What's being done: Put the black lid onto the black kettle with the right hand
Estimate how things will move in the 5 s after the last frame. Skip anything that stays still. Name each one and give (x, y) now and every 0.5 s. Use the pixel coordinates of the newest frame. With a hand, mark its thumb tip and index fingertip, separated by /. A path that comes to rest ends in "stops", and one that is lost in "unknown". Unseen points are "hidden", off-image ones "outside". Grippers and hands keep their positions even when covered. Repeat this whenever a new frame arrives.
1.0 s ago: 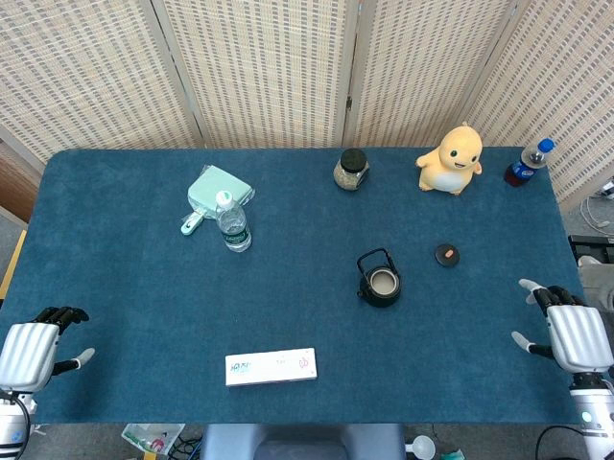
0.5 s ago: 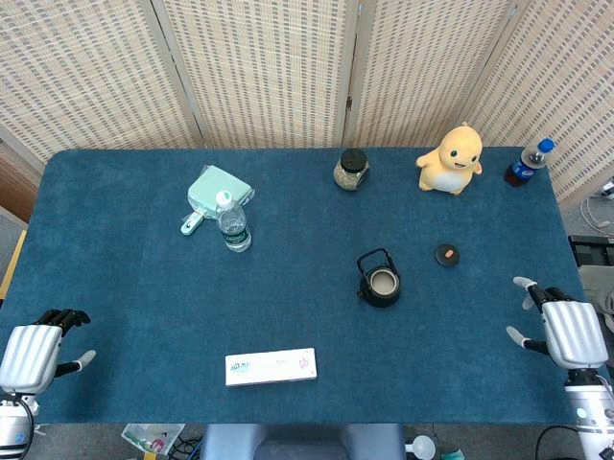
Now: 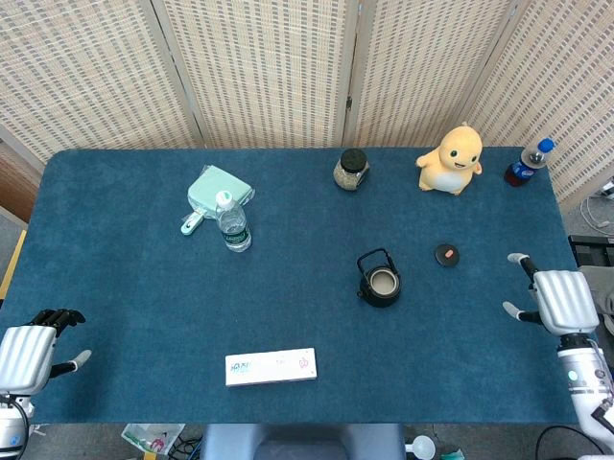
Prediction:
black kettle lid: (447, 255) (447, 255) (447, 255) (447, 255) (447, 255) (447, 255) (447, 255) (447, 255) (445, 253) (436, 251) (411, 256)
left robot hand: (89, 352)/(83, 320) (89, 356)/(83, 323) (89, 356)/(83, 323) (87, 356)/(81, 324) (83, 356)/(77, 324) (80, 355)/(74, 323) (78, 355)/(72, 323) (78, 356)/(71, 324) stops
right robot hand: (505, 304)/(509, 258) (497, 276)/(501, 232) (485, 268)/(488, 228) (470, 267)/(473, 230) (460, 269)/(462, 236) (453, 269)/(455, 238) (448, 268)/(451, 239) (444, 269)/(446, 241) (440, 266)/(445, 241) (432, 265)/(434, 237) (409, 272)/(407, 241)

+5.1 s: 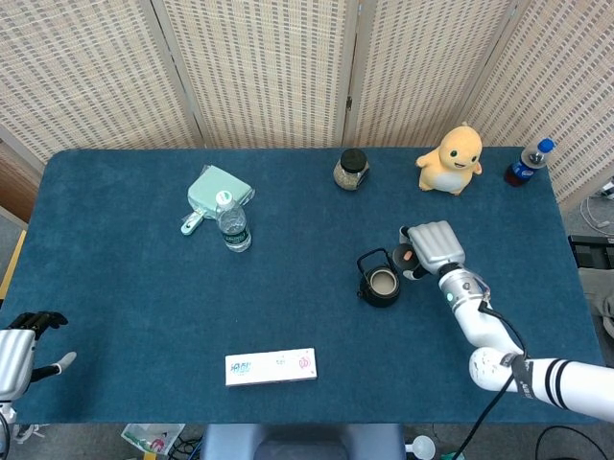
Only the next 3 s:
black kettle lid: (406, 257) (392, 269) (386, 274) (384, 277) stops
right robot hand: (405, 273)/(402, 241) (392, 285)/(388, 254) (387, 289)/(382, 259) (385, 292)/(379, 262) (387, 293)/(380, 264) (388, 291)/(384, 264) (430, 285)/(430, 259)

